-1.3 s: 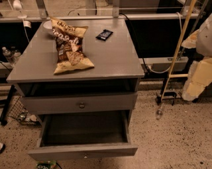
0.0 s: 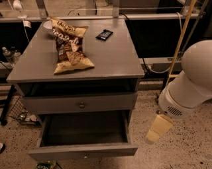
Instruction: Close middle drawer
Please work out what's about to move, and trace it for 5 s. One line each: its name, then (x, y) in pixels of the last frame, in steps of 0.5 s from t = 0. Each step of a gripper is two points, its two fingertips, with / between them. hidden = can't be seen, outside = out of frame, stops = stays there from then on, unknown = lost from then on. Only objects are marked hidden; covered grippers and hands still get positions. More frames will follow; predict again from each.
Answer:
robot gripper: (149, 142)/(148, 139) (143, 145)/(142, 142) (136, 147)/(135, 144) (129, 152)/(128, 149) (124, 156)/(123, 154) (121, 160)/(120, 157) (119, 163)/(118, 160) (118, 165)/(117, 162) (122, 165)/(121, 162) (126, 166)/(124, 162) (124, 162)/(123, 159)

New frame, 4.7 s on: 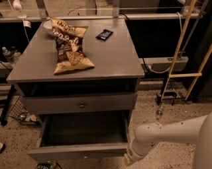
gray wooden drawer: (84, 135) (84, 135) (84, 135) (84, 132) (84, 132) (84, 127) (85, 122) (85, 119) (85, 119) (85, 116) (85, 115)
robot gripper: (127, 165)/(125, 162) (123, 161)/(121, 158) (118, 156)/(117, 153) (114, 153)/(113, 150) (113, 152)/(112, 150) (111, 146)/(110, 143) (109, 140)/(108, 137) (107, 135)/(106, 133) (107, 135)/(106, 132) (108, 129)/(107, 126) (109, 127)/(108, 124)

